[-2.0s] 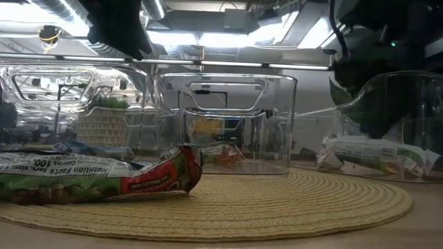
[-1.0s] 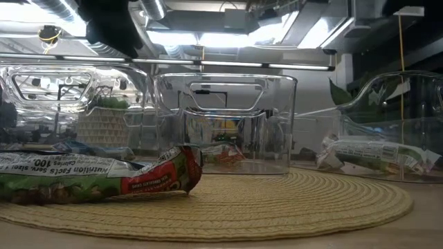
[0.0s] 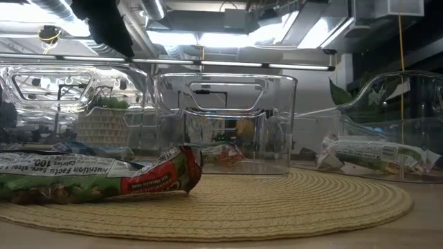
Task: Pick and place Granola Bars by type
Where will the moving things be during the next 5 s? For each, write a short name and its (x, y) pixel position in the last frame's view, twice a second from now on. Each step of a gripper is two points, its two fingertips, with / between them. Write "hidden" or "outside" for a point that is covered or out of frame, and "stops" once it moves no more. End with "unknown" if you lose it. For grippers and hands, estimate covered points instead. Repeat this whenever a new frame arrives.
blue and red chocolate chip granola bar: hidden hidden hidden hidden hidden hidden hidden hidden hidden (249, 2) (240, 8)
green and white granola bar: (378, 155) (378, 155) (372, 154) stops

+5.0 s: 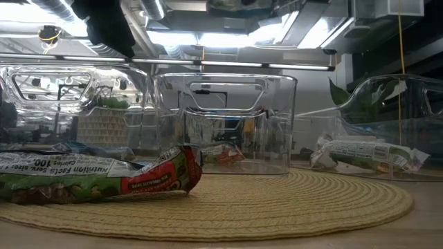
blue and red chocolate chip granola bar: (240, 8) (237, 81) (234, 154) stops
robot's left gripper: (134, 56)/(134, 46) (134, 56)/(134, 46) (134, 57)/(134, 46) (122, 23)/(111, 2) outside outside outside outside outside outside outside
robot's right gripper: outside (242, 8)/(242, 8) (239, 18)/(239, 18) (239, 11)/(238, 13) (240, 2)/(240, 4) outside stops

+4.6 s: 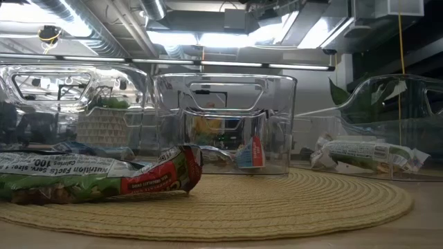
blue and red chocolate chip granola bar: hidden hidden hidden hidden hidden (149, 7) (168, 9) (183, 11) (209, 15) (213, 19) (221, 50)
robot's left gripper: outside outside outside outside outside outside (193, 9)/(192, 7) (196, 14)/(195, 12) (220, 18)/(219, 16) (223, 22)/(223, 21) (223, 46)/(223, 44)
robot's right gripper: outside outside outside (254, 12)/(254, 13) (273, 10)/(273, 11) outside outside outside (377, 7)/(377, 7) (361, 57)/(361, 57) (356, 60)/(355, 61)

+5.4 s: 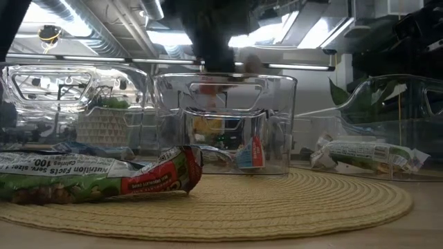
blue and red chocolate chip granola bar: (227, 77) (225, 127) (227, 146) stops
robot's left gripper: (236, 82)/(236, 80) (236, 134)/(236, 134) (235, 144)/(234, 143) (255, 91)/(253, 87) (217, 31)/(217, 26) outside outside outside outside outside outside

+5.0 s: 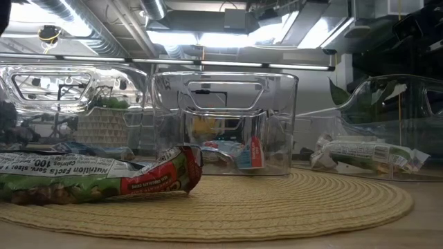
dark blue granola bar: (93, 151) (93, 151) (93, 151) (93, 151) (93, 151) (78, 150) (59, 149) stops

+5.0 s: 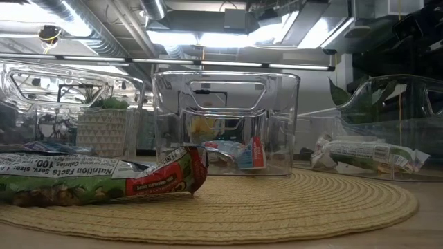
dark blue granola bar: hidden hidden (111, 12) (103, 29) (104, 51) (111, 75) (109, 105) (105, 126) (92, 139) (80, 149) (80, 149)
robot's left gripper: outside outside outside (97, 1)/(97, 1) (94, 27)/(94, 27) (97, 58)/(97, 58) (101, 82)/(101, 82) (93, 111)/(93, 111) (74, 127)/(74, 127) (70, 130)/(72, 120) (74, 129)/(78, 120)

